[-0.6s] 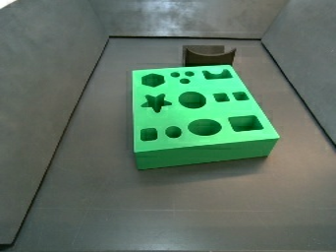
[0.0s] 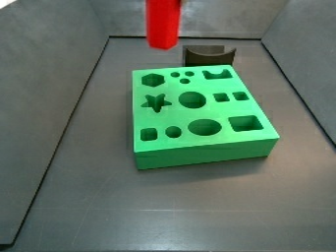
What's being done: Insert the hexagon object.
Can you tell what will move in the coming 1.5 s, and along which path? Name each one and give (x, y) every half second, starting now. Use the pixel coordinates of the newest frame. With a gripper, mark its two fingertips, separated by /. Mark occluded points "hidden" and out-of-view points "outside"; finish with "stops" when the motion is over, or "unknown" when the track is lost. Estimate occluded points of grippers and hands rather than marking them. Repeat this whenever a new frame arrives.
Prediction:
red hexagonal peg: (163, 15) (151, 35) (150, 50) (154, 56)
robot gripper: (146, 3)/(180, 11) (134, 25)/(166, 32) (134, 42)/(163, 49) (139, 48)/(167, 55)

